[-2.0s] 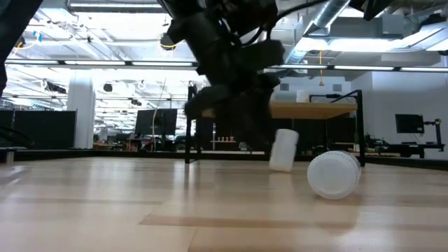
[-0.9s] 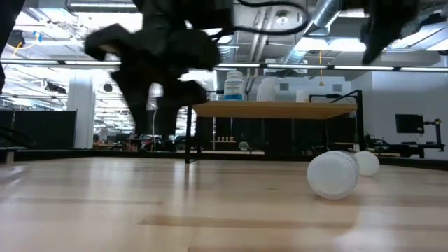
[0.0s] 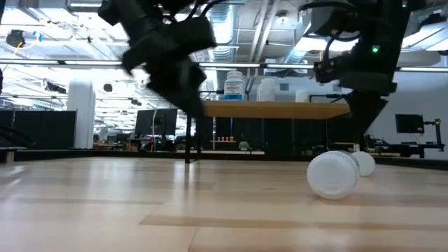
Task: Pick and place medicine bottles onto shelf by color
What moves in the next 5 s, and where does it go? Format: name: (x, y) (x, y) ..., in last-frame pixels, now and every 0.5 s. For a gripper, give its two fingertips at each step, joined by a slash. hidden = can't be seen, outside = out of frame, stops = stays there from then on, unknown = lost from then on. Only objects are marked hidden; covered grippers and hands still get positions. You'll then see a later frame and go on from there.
small white medicine bottle: (361, 164) (356, 164) (347, 163) (344, 162) (358, 163) stops
robot's left gripper: (204, 123)/(195, 124) (232, 99)/(237, 95) (221, 105)/(226, 106) (221, 105)/(226, 107) (222, 105)/(227, 105) (223, 105)/(227, 105) (224, 105)/(227, 106) (277, 117)/(282, 117) (274, 123)/(279, 124) stops
robot's right gripper: (357, 139)/(359, 137) (376, 148)/(371, 145) (367, 176)/(361, 172) (334, 146)/(330, 144) (353, 158)/(349, 154) (400, 129)/(396, 124) (406, 127)/(404, 128) (385, 132)/(385, 131) (369, 133)/(373, 136) (375, 161)/(377, 156) (360, 167)/(364, 161)

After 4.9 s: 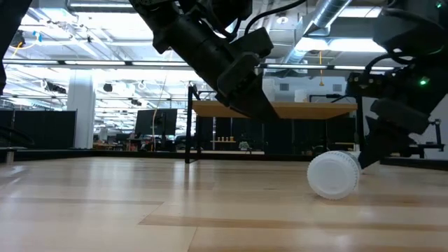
small white medicine bottle: (359, 163) (354, 159) (344, 118) (328, 59) (312, 76) (302, 67) (317, 70) (328, 74) (328, 81) (329, 87) (332, 90)
robot's left gripper: (274, 123)/(278, 124) (273, 124)/(278, 125) (270, 127)/(274, 128) (269, 128)/(272, 130) (268, 129)/(271, 131) (267, 129)/(269, 133) (264, 132)/(265, 136) (262, 134)/(262, 139) stops
robot's right gripper: (359, 165)/(363, 160) (366, 170)/(368, 166) (364, 111)/(360, 108) (337, 58)/(333, 56) (324, 77)/(319, 76) (314, 66)/(310, 64) (340, 65)/(332, 62) (339, 75)/(328, 73) (339, 80)/(327, 79) (342, 82)/(328, 81) (345, 82)/(326, 80)

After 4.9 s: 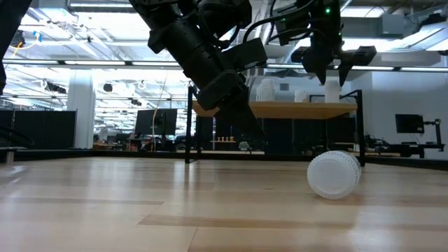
robot's left gripper: (262, 134)/(262, 139) (262, 134)/(262, 139) (262, 134)/(262, 139) (251, 129)/(250, 134) (183, 97)/(175, 98) (125, 102)/(113, 98) (118, 66)/(108, 59) (110, 60)/(96, 52) (108, 40)/(92, 32) (110, 50)/(95, 41) (113, 54)/(100, 46)
robot's right gripper: (345, 83)/(326, 81) (338, 75)/(321, 70) (340, 59)/(336, 48) (357, 57)/(365, 53) (363, 64)/(370, 59) (362, 64)/(370, 59) (363, 64)/(370, 59) (363, 64)/(370, 59) (350, 64)/(361, 60) (343, 77)/(353, 72) (345, 87)/(348, 83)

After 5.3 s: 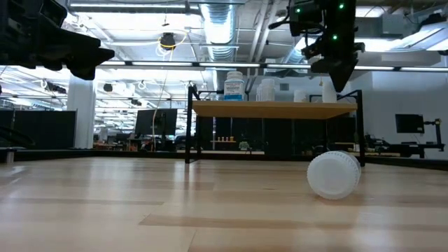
small white medicine bottle: (330, 92) (319, 93) (319, 93) (312, 94) (309, 94) stops
white medicine bottle with ribbed cap: (335, 174) (335, 174) (335, 174) (335, 174) (335, 174) (335, 174) (335, 174) (335, 174) (335, 174) (335, 174) (347, 174)
robot's right gripper: (340, 90)/(342, 88) (328, 93)/(330, 91) (334, 94)/(336, 92) (325, 96)/(327, 94) (315, 96)/(318, 94) (310, 95)/(312, 94) (318, 67)/(317, 68) outside outside (312, 29)/(270, 69) (377, 133)/(317, 138)

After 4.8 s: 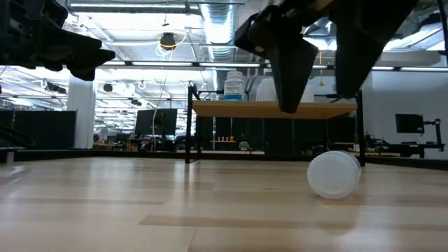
white medicine bottle with ribbed cap: (335, 174) (367, 175) (386, 175) (386, 174) (387, 174) (381, 173) (379, 173) (383, 173) (345, 160) (323, 27) (335, 34)
robot's right gripper: (355, 100)/(298, 115) (385, 163)/(328, 159) (390, 146)/(336, 143) (442, 136)/(373, 135) (422, 149)/(359, 142) (421, 174)/(356, 162) (402, 180)/(347, 169) (396, 179)/(355, 170) (336, 159)/(322, 154) (303, 20)/(306, 18) (325, 21)/(332, 22)

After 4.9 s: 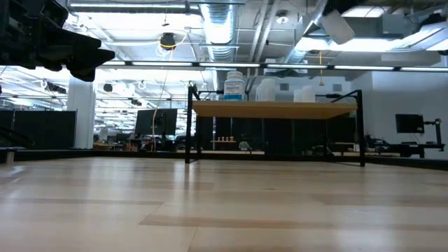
white medicine bottle with ribbed cap: (336, 27) (331, 63) (319, 80) (313, 88) stops
robot's right gripper: (322, 13)/(329, 13) (322, 48)/(331, 48) (306, 69)/(315, 69) (305, 75)/(316, 75) (303, 75)/(321, 76) (309, 56)/(327, 58) (311, 54)/(326, 56) (315, 77)/(324, 78) (314, 81)/(321, 81) (318, 89)/(325, 88) (310, 90)/(317, 89)

